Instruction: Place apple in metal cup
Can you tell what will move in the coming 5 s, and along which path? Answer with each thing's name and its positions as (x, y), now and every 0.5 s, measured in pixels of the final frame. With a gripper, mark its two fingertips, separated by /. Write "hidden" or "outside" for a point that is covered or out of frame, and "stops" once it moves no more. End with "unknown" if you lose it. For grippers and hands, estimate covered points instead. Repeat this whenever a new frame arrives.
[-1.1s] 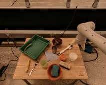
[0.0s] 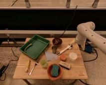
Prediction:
red apple: (63, 58) (63, 58) (63, 58) (63, 58) (63, 58) (63, 58) (63, 58) (63, 58) (62, 57) (63, 53) (61, 48)
robot's right gripper: (82, 50)/(70, 47) (82, 50)/(70, 47) (82, 50)/(70, 47) (75, 49)/(64, 47) (70, 51)/(60, 50) (69, 54)/(58, 55) (68, 57)/(58, 58) (67, 58)/(57, 59) (64, 59)/(60, 59) (63, 56)/(62, 56) (61, 50)/(60, 50)

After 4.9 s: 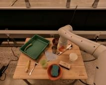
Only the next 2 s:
red apple: (62, 49) (58, 46) (55, 46) (55, 46) (55, 47)
robot's right gripper: (62, 50)/(61, 50) (58, 48)/(58, 48) (58, 47)/(52, 48) (60, 47)/(49, 48) (60, 47)/(49, 47)

